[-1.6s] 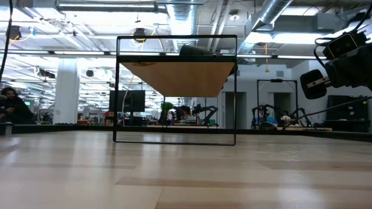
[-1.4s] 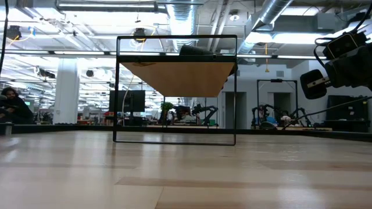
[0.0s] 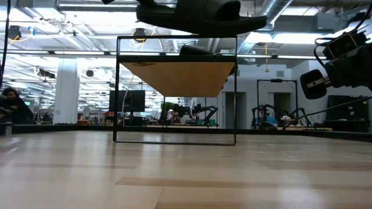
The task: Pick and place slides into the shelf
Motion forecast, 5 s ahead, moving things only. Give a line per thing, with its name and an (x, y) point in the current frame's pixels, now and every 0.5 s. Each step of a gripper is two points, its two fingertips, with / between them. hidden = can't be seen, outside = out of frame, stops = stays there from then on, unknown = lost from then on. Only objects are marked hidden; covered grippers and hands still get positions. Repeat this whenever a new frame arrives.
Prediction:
black slide sandal: (201, 16) (198, 24) (195, 32) (193, 36) (190, 38) stops
robot's left gripper: (153, 8)/(153, 8) (151, 4)/(151, 4) (149, 11)/(149, 11) (144, 12)/(144, 11) (132, 25)/(132, 25) (130, 28)/(130, 28) (137, 12)/(137, 12) (163, 13)/(163, 13) outside (205, 18)/(205, 18) outside

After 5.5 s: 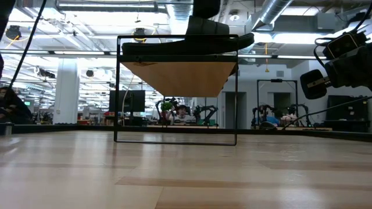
robot's left gripper: outside (233, 5)/(233, 5) outside outside outside (128, 28)/(128, 28) (102, 77)/(102, 77) (107, 62)/(107, 62) (101, 47)/(101, 47) (75, 67)/(75, 67) (70, 63)/(70, 63)

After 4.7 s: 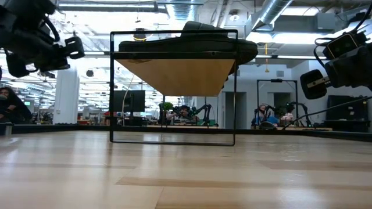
robot's left gripper: (69, 66)/(69, 66) (77, 66)/(77, 66) (90, 70)/(90, 70) (89, 74)/(89, 74) (83, 82)/(83, 82) stops

